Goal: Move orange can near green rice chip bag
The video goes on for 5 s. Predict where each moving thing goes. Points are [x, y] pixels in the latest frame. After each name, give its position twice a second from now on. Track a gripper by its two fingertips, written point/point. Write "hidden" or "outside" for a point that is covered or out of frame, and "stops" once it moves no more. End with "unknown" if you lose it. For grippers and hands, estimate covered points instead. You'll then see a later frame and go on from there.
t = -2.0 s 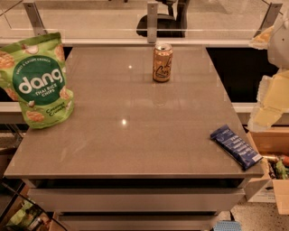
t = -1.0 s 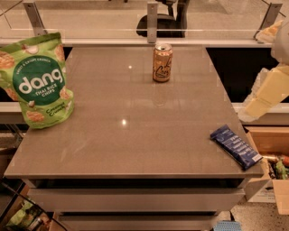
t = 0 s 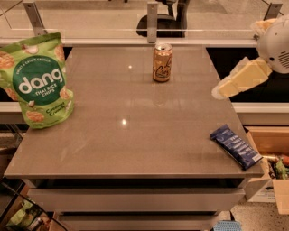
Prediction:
robot gripper: [215, 94]/[252, 26] [203, 89]/[239, 31] [198, 87]/[233, 33] [192, 87]/[229, 37] [181, 88]/[219, 45] [173, 88]/[209, 50] [166, 86]/[200, 54] [161, 82]/[195, 52] [157, 79]/[189, 50] [153, 76]/[184, 47] [149, 73]/[180, 46]

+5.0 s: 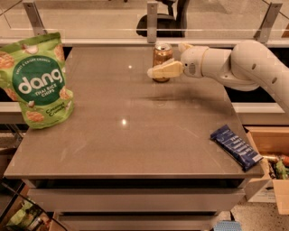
orange can: [162, 63] [162, 63] [158, 64] [156, 64] [156, 64] [155, 63] [154, 61] [148, 62] [140, 65] [129, 71] [116, 77]
robot gripper: [149, 73]/[180, 46] [148, 71]/[175, 46] [148, 64]/[162, 49] [148, 63]/[157, 50] [149, 62]/[156, 51] [147, 62]/[155, 50] [145, 60]/[153, 48] [140, 61]/[148, 48] [131, 65]/[140, 50] [119, 71]/[129, 55] [106, 77]/[116, 61]

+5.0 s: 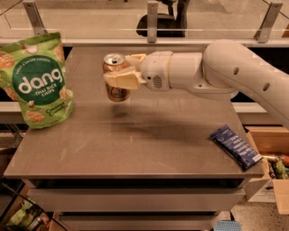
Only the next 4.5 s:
orange can: [116, 77] [108, 82] [100, 87] [96, 90] [93, 94] [90, 98] [89, 100] [87, 101] [86, 101] [85, 103]
robot gripper: [106, 77]/[116, 61] [96, 83]/[107, 65] [89, 88]/[99, 70] [85, 92]/[95, 74] [81, 95]/[92, 78] [78, 99]/[89, 81] [77, 101]/[88, 83] [75, 102]/[86, 84] [74, 102]/[85, 84] [70, 116]/[96, 75]

